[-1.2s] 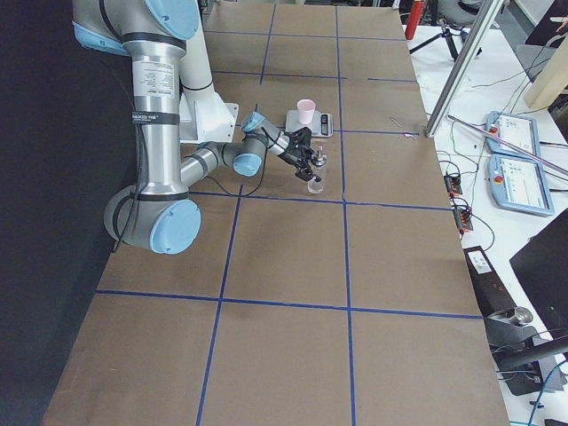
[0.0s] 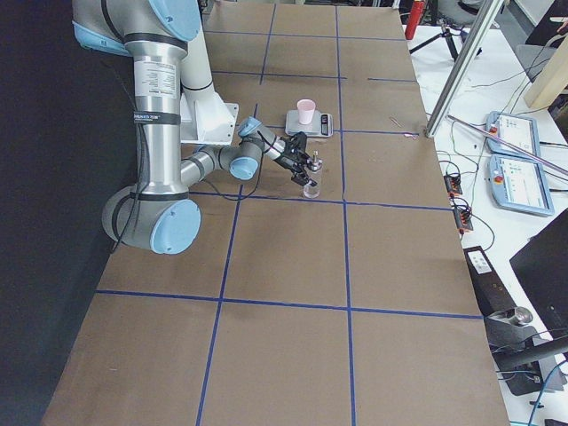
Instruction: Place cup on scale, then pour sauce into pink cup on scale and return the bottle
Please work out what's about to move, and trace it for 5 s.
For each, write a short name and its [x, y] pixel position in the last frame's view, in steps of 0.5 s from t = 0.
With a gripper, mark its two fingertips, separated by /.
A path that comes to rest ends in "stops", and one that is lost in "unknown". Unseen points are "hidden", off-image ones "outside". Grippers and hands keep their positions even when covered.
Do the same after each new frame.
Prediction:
robot gripper: [315, 184]/[317, 170] [315, 184]/[317, 170] [314, 185]/[316, 170] [311, 185]/[314, 169] [308, 185]/[312, 168] [302, 187]/[305, 169] [297, 196]/[300, 180] [296, 211]/[299, 201] [295, 227]/[298, 222] [298, 253]/[304, 249] [299, 280]/[305, 277]

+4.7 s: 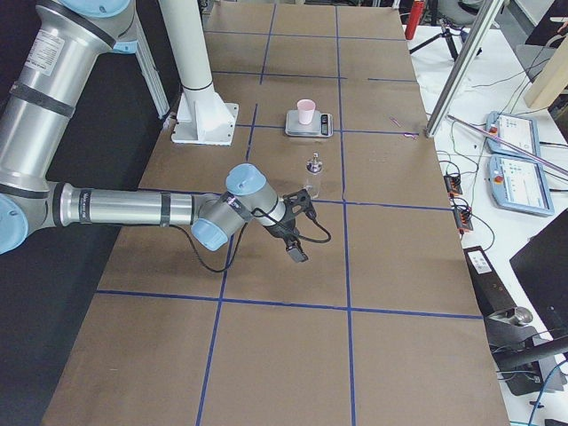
robot gripper: [299, 262]/[306, 258] [299, 290]/[305, 286] [299, 310]/[303, 307] [297, 317]/[300, 313] [296, 324]/[297, 319] stops

